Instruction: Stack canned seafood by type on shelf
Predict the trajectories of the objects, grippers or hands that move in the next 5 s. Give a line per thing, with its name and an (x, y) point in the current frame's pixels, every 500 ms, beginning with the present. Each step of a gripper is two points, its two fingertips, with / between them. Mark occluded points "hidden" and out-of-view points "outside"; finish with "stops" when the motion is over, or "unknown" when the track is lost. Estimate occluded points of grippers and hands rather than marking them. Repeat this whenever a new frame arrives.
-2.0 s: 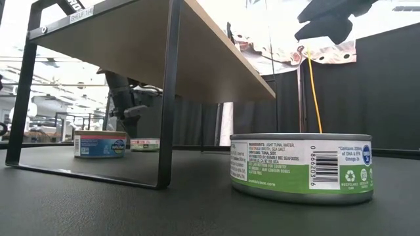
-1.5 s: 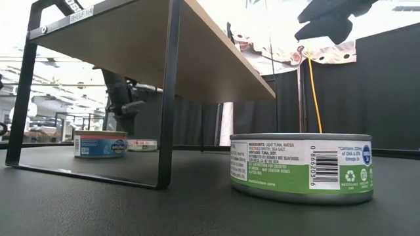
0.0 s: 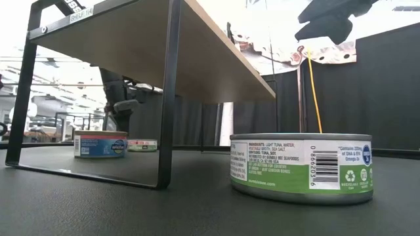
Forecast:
green and white tuna can: (142, 146) (142, 146) (142, 146) (140, 143) (134, 138) (127, 137) stops
left gripper: (122, 144)/(127, 143) (121, 144)/(127, 143) (123, 144)/(128, 143) (121, 145)/(127, 143) (115, 146)/(123, 145) (109, 147)/(118, 145) (106, 138)/(112, 136) (115, 106)/(120, 104) (119, 97)/(130, 93) (116, 108)/(136, 104) (115, 120)/(137, 117)

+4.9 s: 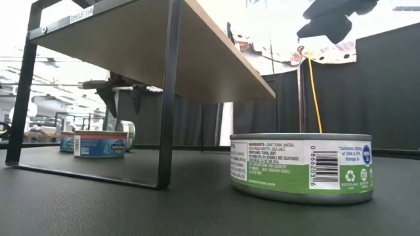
green and white tuna can: (125, 136) (125, 136) (125, 136) (126, 136) hidden hidden hidden (220, 31) (223, 40) (225, 46) (225, 47)
left gripper: (115, 118)/(137, 115) (115, 127)/(136, 125) (116, 130)/(134, 128) (119, 130)/(131, 127) outside outside outside outside outside outside outside

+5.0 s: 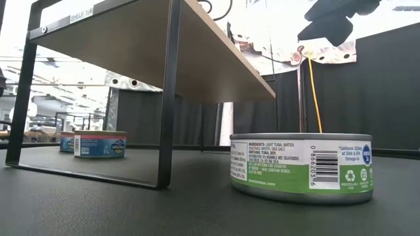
green and white tuna can: (225, 47) (225, 47) (225, 47) (234, 50) (232, 51) stops
right gripper: (298, 37)/(304, 18) (298, 37)/(304, 18) (298, 37)/(304, 18) (286, 29)/(290, 10) (255, 48)/(255, 36) (241, 60)/(239, 54) (286, 45)/(281, 35) (353, 33)/(339, 18) (376, 14)/(347, 9) (353, 45)/(337, 42) (347, 62)/(348, 82)

